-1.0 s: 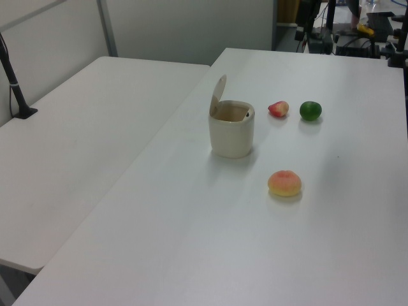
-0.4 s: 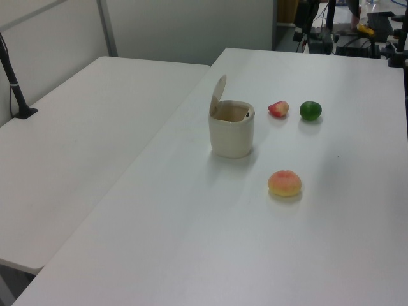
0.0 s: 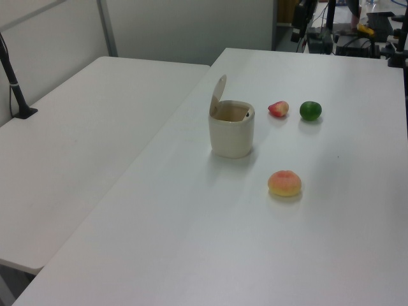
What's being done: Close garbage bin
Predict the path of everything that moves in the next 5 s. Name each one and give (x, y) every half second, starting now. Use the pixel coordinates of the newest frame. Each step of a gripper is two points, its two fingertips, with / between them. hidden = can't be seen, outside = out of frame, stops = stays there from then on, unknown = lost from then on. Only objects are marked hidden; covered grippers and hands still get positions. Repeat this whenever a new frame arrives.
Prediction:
cream garbage bin lid: (218, 96) (218, 96) (218, 96) (218, 96) (218, 96) (218, 96) (225, 101) (229, 107) (231, 111) stops
gripper: (300, 37)/(295, 41) (289, 42)/(289, 42) (267, 38)/(267, 38) (235, 38)/(235, 38) (218, 57)/(218, 57) (215, 75)/(215, 75) (226, 92)/(226, 92) (237, 100)/(237, 100) (242, 112)/(242, 112) stops

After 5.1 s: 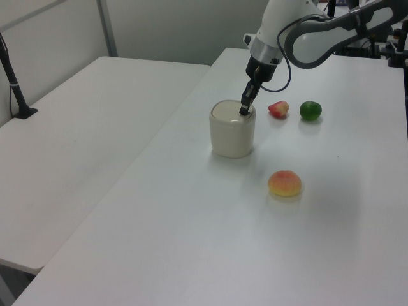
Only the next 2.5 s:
gripper: (243, 113)/(243, 113) (248, 104)/(248, 104) (273, 76)/(272, 77) (307, 51)/(303, 55) (314, 40)/(306, 50) (312, 35)/(304, 46)

